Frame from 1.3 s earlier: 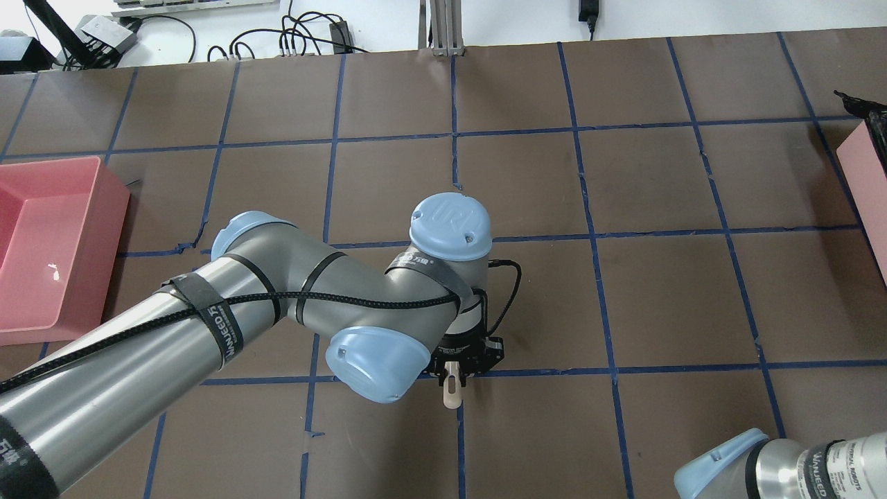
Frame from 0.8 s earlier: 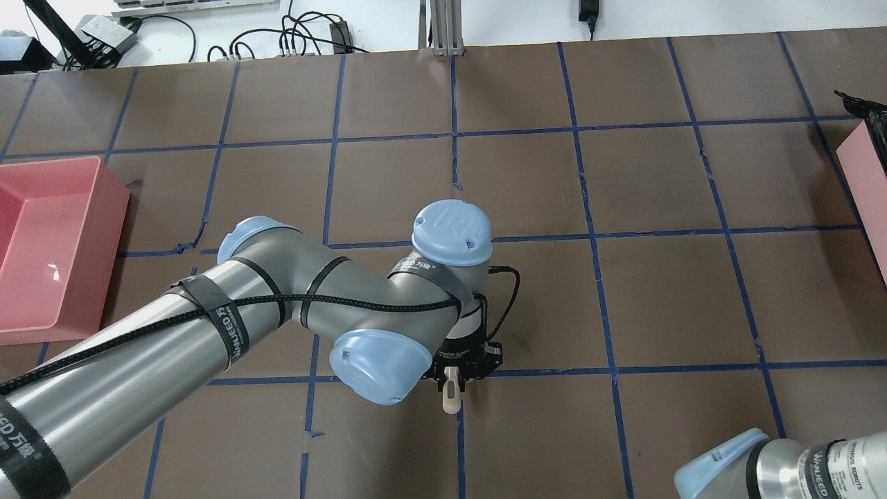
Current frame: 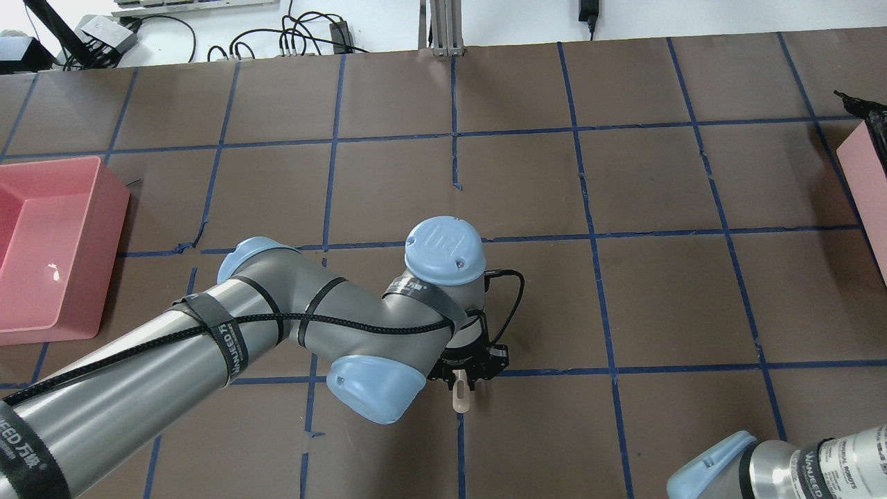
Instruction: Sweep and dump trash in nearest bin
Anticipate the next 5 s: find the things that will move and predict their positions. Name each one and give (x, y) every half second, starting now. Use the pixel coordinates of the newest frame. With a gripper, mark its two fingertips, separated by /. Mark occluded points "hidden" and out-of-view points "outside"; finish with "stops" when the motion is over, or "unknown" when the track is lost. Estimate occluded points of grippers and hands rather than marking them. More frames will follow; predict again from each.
cream plastic dustpan: hidden hidden hidden hidden (848, 58) (771, 55) (701, 60) (639, 75) (577, 98) (521, 117) (484, 134)
robot's left gripper: (452, 383)/(469, 382) (451, 381)/(468, 381) (446, 383)/(463, 383) (445, 386)/(462, 386) (440, 385)/(467, 385) (431, 379)/(478, 379) (423, 325)/(476, 323) (366, 252)/(425, 254) (296, 203)/(365, 212) (260, 182)/(328, 190) (250, 176)/(319, 182)
robot's right gripper: outside outside outside outside outside (884, 101)/outside (795, 108)/(809, 95) (714, 125)/(730, 115) (627, 149)/(645, 141) (556, 175)/(574, 169) (500, 203)/(519, 197)

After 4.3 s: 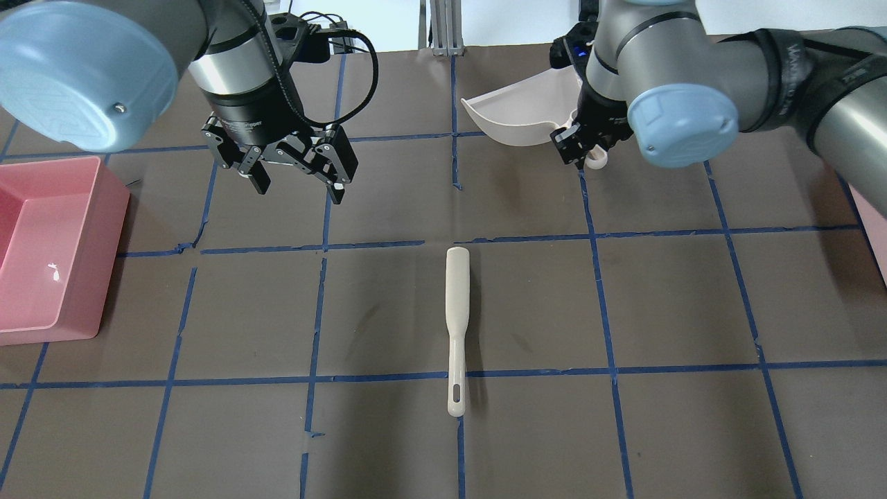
cream plastic dustpan: (535, 111) (498, 128) (461, 145) (450, 152) (446, 157) stops
robot's left gripper: (270, 189)/(339, 198) (252, 177)/(320, 184) (250, 175)/(320, 181) (240, 172)/(310, 181) (238, 172)/(309, 180) (238, 165)/(309, 174) (237, 158)/(308, 165) (235, 149)/(306, 156) stops
robot's right gripper: (579, 166)/(598, 158) (521, 192)/(539, 186) (481, 204)/(500, 199) (470, 209)/(488, 205) (459, 216)/(477, 212) (455, 218)/(473, 215) (452, 218)/(483, 212) (460, 191)/(506, 183) (510, 168)/(569, 158) (592, 160)/(664, 150) (623, 145)/(701, 135)

